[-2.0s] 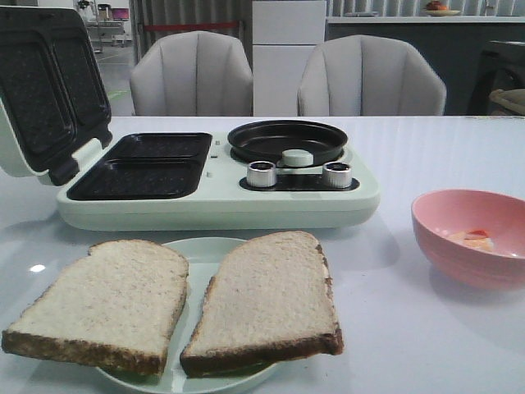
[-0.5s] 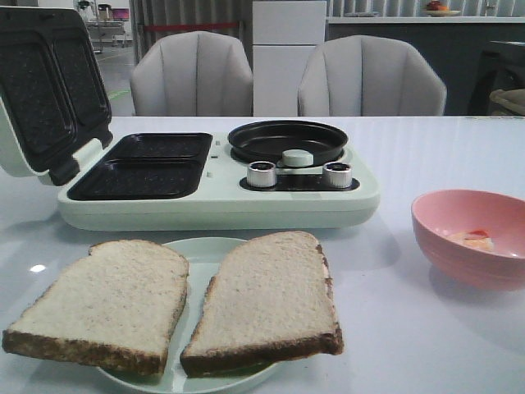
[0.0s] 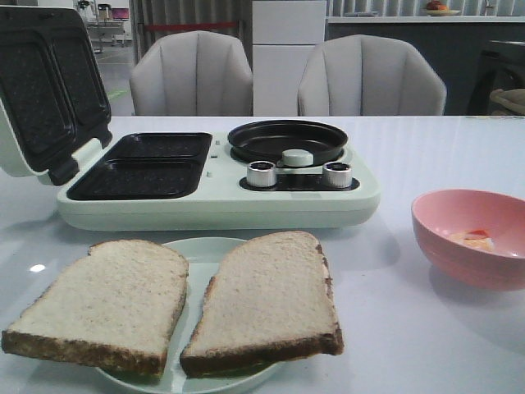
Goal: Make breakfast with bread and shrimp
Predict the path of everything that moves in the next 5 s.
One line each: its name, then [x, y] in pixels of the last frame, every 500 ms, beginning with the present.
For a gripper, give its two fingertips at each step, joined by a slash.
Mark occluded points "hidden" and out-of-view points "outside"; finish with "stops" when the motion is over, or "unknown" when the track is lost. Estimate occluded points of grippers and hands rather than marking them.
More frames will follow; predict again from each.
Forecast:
bread slice: [103, 305] [103, 305] [103, 305] [103, 305] [108, 302] [119, 266] [135, 172] [158, 20] [166, 35] [163, 84] [164, 118]
robot's left gripper: outside outside outside [2, 233]/outside [53, 250]/[46, 333] [56, 277]/[53, 302] [45, 108]/[51, 133] outside outside [121, 52]/[127, 63] [114, 69]/[127, 97]

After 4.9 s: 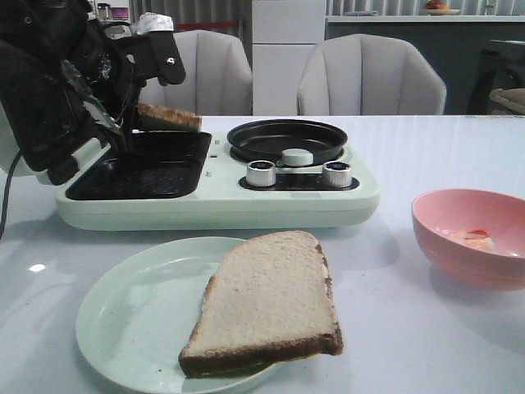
bread slice: [163, 117] [166, 123] [169, 139] stops
bread slice: [267, 303] [267, 303] [267, 303] [267, 303] [267, 303] [267, 303] [267, 303] [267, 303] [265, 304] [267, 291] [210, 119]
robot's left gripper: [116, 73]/[125, 93] [111, 61]/[127, 98] [78, 33]/[96, 77] [25, 5]/[61, 63] outside outside stops
robot's right gripper: outside outside outside outside outside outside [326, 256]/[384, 294] [290, 280]/[339, 319] [296, 294]/[327, 318] [295, 265]/[316, 283] [251, 42]/[268, 65]

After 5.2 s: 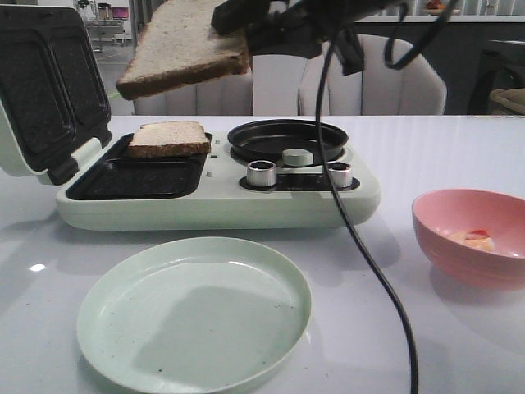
bread slice: [185, 46] [124, 125] [119, 152] [124, 161] stops
mint green sandwich maker lid: [48, 94] [48, 94] [48, 94] [48, 94] [48, 94] [48, 94] [48, 94] [48, 94] [48, 94] [48, 94] [94, 97]
robot's right gripper: [215, 22]/[232, 44] [138, 113]/[154, 127] [160, 104]/[193, 125] [279, 9]/[323, 15] outside outside stops

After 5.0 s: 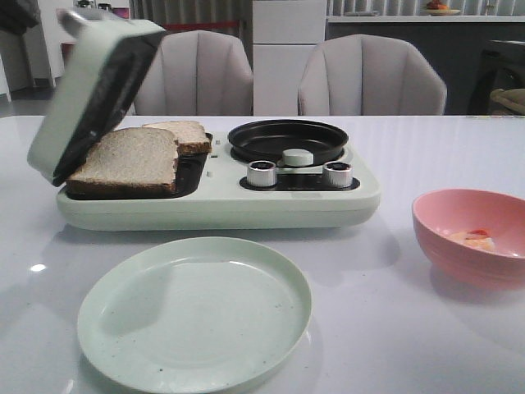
mint green sandwich maker lid: [95, 97] [118, 120] [137, 139] stops
pink bowl: [479, 238] [479, 238] [479, 238] [479, 238] [478, 237] [473, 232] [451, 177] [394, 53] [325, 36] [298, 31] [307, 11]
shrimp: [468, 238] [468, 238] [468, 238] [468, 238] [467, 238] [465, 236] [441, 185] [376, 71] [317, 68] [298, 68] [305, 46]
shrimp: [479, 245] [479, 245] [479, 245] [479, 245] [479, 244] [479, 242] [457, 191] [396, 74] [334, 63] [314, 65] [318, 83]
robot's right gripper: outside outside outside outside outside [523, 222]/outside outside [435, 13]/[451, 10] outside outside outside

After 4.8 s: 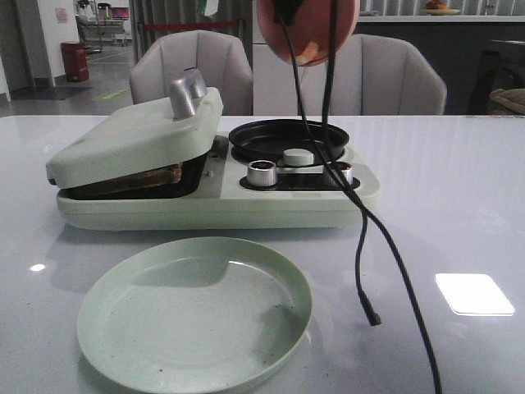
pink bowl: [308, 15] [307, 2] [305, 12] [304, 21] [314, 4] [333, 3] [426, 12] [506, 161] [511, 213] [500, 234] [500, 234]
shrimp: [306, 54] [302, 28] [301, 46] [300, 63] [299, 58] [284, 139] [278, 150] stops
shrimp: [317, 53] [321, 149] [314, 150] [307, 152] stops

